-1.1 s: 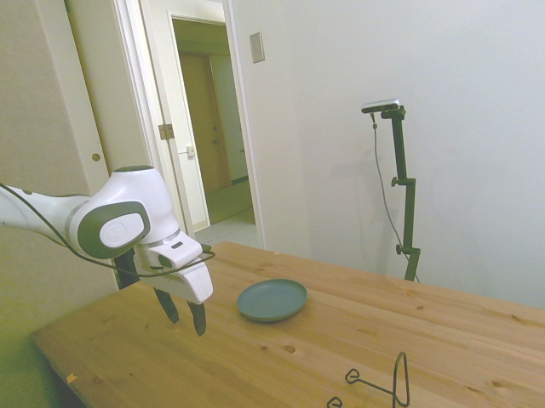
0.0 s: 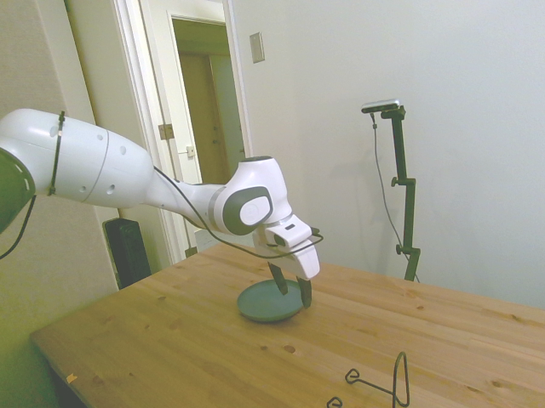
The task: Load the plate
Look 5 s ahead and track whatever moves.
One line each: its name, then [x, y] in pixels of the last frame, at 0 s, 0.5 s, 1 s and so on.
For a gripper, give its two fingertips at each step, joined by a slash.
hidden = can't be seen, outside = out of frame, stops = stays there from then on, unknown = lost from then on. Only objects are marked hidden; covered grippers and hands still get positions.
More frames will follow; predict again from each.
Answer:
teal plate: [272, 300] [272, 300] [272, 300] [272, 300] [272, 300] [272, 300] [272, 300] [272, 300] [272, 299] [273, 299] [267, 280]
gripper: [305, 303]/[284, 291] [294, 302]/[274, 288] [312, 303]/[293, 286] [317, 317]/[295, 296] [303, 315]/[284, 293] [301, 315]/[283, 293] [302, 316]/[284, 296] [297, 316]/[286, 304] [295, 312]/[293, 310] [295, 309]/[295, 309] [290, 289]/[290, 289]

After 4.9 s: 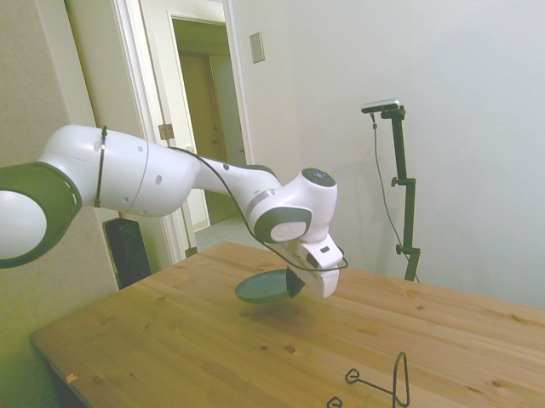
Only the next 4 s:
teal plate: [270, 286] [266, 264] [281, 265] [312, 296] [321, 299] [345, 317] [357, 346] [358, 356] [363, 361]
gripper: [293, 295]/[293, 295] [287, 255]/[287, 255] [298, 242]/[298, 242] [329, 270]/[329, 270] [331, 263]/[331, 263] [363, 283]/[363, 283] [365, 306]/[365, 306] [366, 314]/[366, 314] [370, 313]/[366, 317]

